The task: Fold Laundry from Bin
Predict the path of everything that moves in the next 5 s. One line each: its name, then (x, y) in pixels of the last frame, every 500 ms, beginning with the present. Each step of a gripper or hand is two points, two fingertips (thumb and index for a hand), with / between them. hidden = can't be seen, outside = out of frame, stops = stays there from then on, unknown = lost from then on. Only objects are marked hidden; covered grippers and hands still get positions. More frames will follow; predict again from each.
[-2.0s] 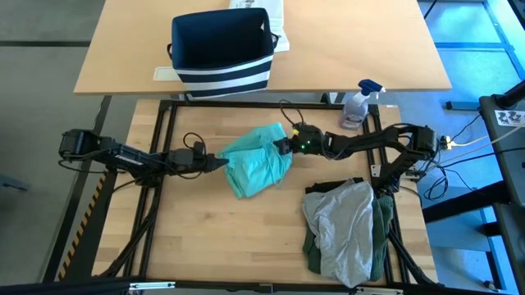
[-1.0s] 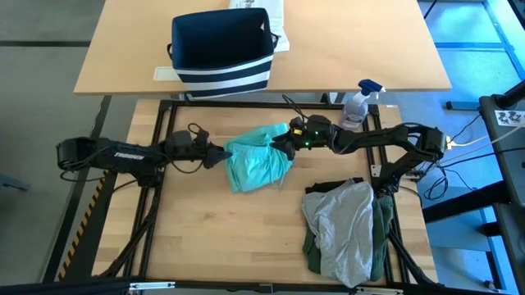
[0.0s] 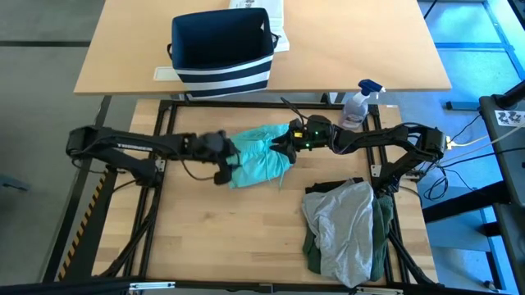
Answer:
teal shorts: (257, 156) (255, 156) (255, 155) (256, 153) (258, 150) (260, 146) (262, 143) (262, 145) (265, 145) (257, 114) (246, 76)
robot's left gripper: (240, 152)/(241, 165) (250, 171)/(251, 184) (250, 172)/(252, 189) (247, 164)/(249, 183) (246, 152)/(251, 167) (252, 163)/(253, 163) (253, 158)/(253, 158) (256, 163)/(257, 163) (251, 163)/(251, 164) (239, 117)/(239, 117) (221, 63)/(221, 64)
robot's right gripper: (269, 147)/(271, 141) (268, 157)/(269, 149) (267, 155)/(268, 146) (269, 156)/(270, 148) (273, 162)/(273, 153) (280, 153)/(280, 143) (283, 165)/(279, 147) (275, 161)/(274, 142) (275, 149)/(275, 148) (268, 106)/(269, 105) (259, 54)/(260, 53)

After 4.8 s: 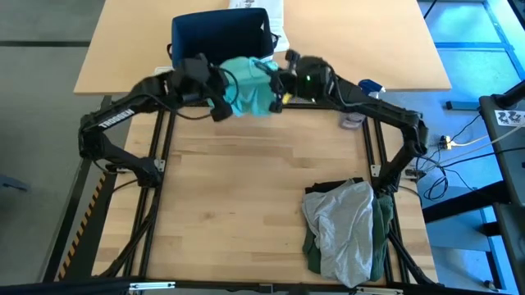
teal shorts: (247, 85) (245, 63) (243, 40) (235, 35) (238, 31) (241, 26) (242, 23) (240, 27) (233, 45) (233, 64) (236, 78)
hand on the left: outside outside outside (141, 232)/(126, 221) (140, 226)/(125, 216) (137, 222)/(121, 212) (128, 224)/(110, 214) (131, 224)/(116, 213) (149, 229)/(141, 219) (161, 257)/(154, 247) (167, 276)/(162, 267)
hand on the right: outside outside outside (280, 220)/(285, 208) (284, 214)/(293, 201) (288, 209)/(299, 196) (288, 208)/(299, 194) (284, 207)/(293, 193) (277, 217)/(279, 204) (280, 235)/(280, 224) (286, 252)/(288, 242)
robot's left gripper: (229, 83)/(230, 84) (212, 30)/(212, 30) outside (213, 7)/(213, 7) (214, 4)/(214, 5) outside outside outside (214, 21)/(214, 21) (218, 53)/(218, 53) (228, 75)/(228, 76)
robot's right gripper: (265, 74)/(265, 74) (256, 24)/(256, 23) (264, 2)/(265, 1) (255, 20)/(255, 19) (261, 13)/(261, 12) (262, 5)/(263, 4) (263, 3)/(264, 2) (259, 6)/(260, 6) (253, 30)/(254, 29) (249, 62)/(249, 62) (257, 83)/(257, 83)

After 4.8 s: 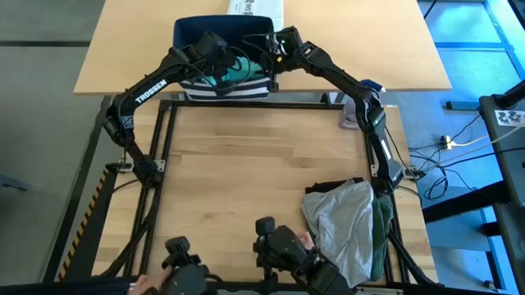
teal shorts: (235, 72) (237, 87) (238, 101) (239, 96) (239, 84) (240, 87) (232, 82) (225, 78) stops
navy and white striped fabric bin: (224, 57) (225, 64) (227, 71) (227, 79) (227, 83) (227, 83) (230, 77) (231, 69) stops
hand on the left: (167, 276)/(162, 267) outside outside outside (144, 283)/(137, 275) (151, 280)/(145, 271) (153, 260)/(144, 250) (146, 245)/(135, 234) (142, 277)/(134, 268) outside outside
hand on the right: (285, 243)/(287, 233) (287, 266)/(290, 257) (288, 288)/(292, 281) (290, 274)/(292, 265) (287, 260)/(285, 248) (285, 257)/(283, 245) (284, 251)/(286, 233) (285, 246)/(289, 225) (292, 260)/(295, 245) outside (283, 292)/(285, 275)
robot's left gripper: (224, 65)/(224, 65) (231, 86)/(231, 87) (225, 108)/(226, 108) (223, 96)/(223, 97) (215, 63)/(215, 64) (218, 71)/(218, 71) (214, 69)/(215, 71) (198, 46)/(203, 53) (211, 50)/(216, 61) (206, 100)/(208, 111) (209, 106)/(209, 118)
robot's right gripper: (255, 70)/(255, 70) (259, 93)/(259, 92) (263, 106)/(262, 106) (258, 96)/(258, 95) (256, 62)/(256, 61) (256, 74)/(256, 73) (259, 68)/(260, 65) (263, 58)/(267, 51) (263, 61)/(265, 53) (269, 104)/(267, 93) (265, 117)/(263, 103)

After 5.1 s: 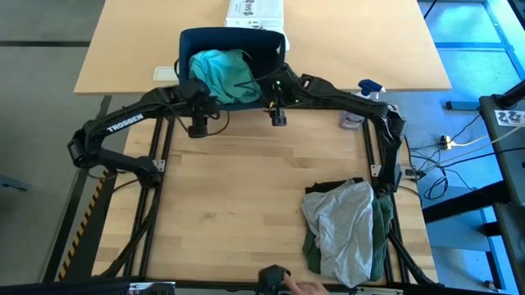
teal shorts: (224, 77) (224, 76) (223, 85) (221, 109) (227, 124) stops
navy and white striped fabric bin: (232, 68) (232, 67) (233, 78) (235, 104) (237, 114) stops
light gray garment: (341, 230) (341, 230) (341, 230) (341, 230) (341, 230) (341, 230) (341, 230) (341, 230) (341, 230) (331, 227) (305, 219)
dark green garment: (348, 234) (348, 234) (348, 234) (348, 234) (348, 234) (348, 234) (348, 234) (348, 234) (348, 234) (338, 231) (312, 222)
black garment: (341, 220) (341, 220) (341, 220) (341, 220) (341, 220) (341, 220) (341, 220) (341, 220) (341, 220) (332, 217) (309, 209)
robot's left gripper: (208, 105)/(209, 117) (208, 103)/(209, 112) (208, 97)/(209, 98) (208, 122)/(208, 123) (208, 141)/(207, 146) (205, 110)/(205, 121) (223, 99)/(224, 108) (252, 139)/(249, 149) (255, 183)/(251, 191) (253, 181)/(251, 189) (226, 157)/(226, 157)
robot's right gripper: (264, 113)/(263, 99) (271, 108)/(271, 101) (272, 90)/(272, 90) (280, 117)/(280, 117) (286, 138)/(284, 132) (283, 128)/(279, 113) (296, 103)/(297, 95) (321, 140)/(321, 134) (346, 203)/(347, 197) (357, 226)/(358, 220) (319, 225)/(321, 219)

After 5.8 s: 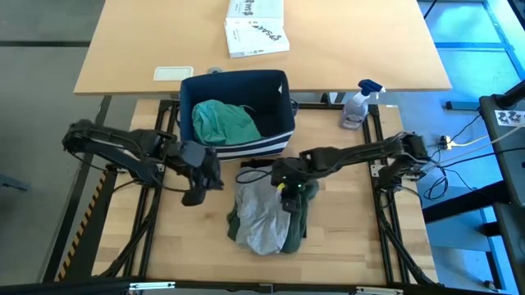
robot's left gripper: (222, 185)/(222, 188) (237, 197)/(236, 206) (235, 201)/(236, 211) (236, 200)/(236, 211) (236, 200)/(237, 210) (236, 199)/(237, 209) (236, 199)/(237, 209) (234, 214)/(227, 228) (248, 238)/(241, 251) (251, 237)/(245, 251) (253, 230)/(249, 242)
robot's right gripper: (280, 204)/(281, 198) (288, 227)/(290, 221) (287, 224)/(290, 217) (290, 202)/(295, 194) (284, 202)/(289, 199) (283, 206)/(288, 204) (287, 212)/(294, 210) (284, 209)/(288, 203) (286, 206)/(291, 200) (290, 213)/(294, 206) (290, 213)/(293, 204)

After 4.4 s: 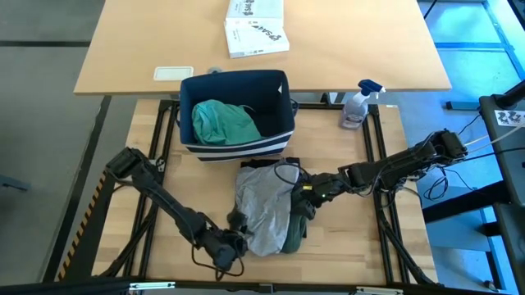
light gray garment: (266, 206) (266, 205) (266, 203) (266, 203) (267, 201) (268, 199) (268, 197) (267, 197) (266, 193) (261, 165) (255, 131)
robot's left gripper: (253, 235)/(248, 249) (253, 229)/(249, 242) (253, 238)/(253, 239) (257, 231)/(256, 231) (257, 221)/(257, 222) (259, 212)/(259, 212) (258, 207)/(258, 207) (248, 212)/(248, 213) (246, 213)/(246, 213) (236, 174)/(236, 174) (219, 102)/(219, 103)
robot's right gripper: (289, 213)/(294, 205) (290, 213)/(293, 204) (288, 212)/(287, 200) (298, 229)/(292, 213) (287, 233)/(282, 218) (285, 231)/(280, 216) (273, 222)/(272, 207) (271, 211)/(271, 210) (276, 198)/(276, 197) (272, 154)/(272, 154) (277, 95)/(277, 95)

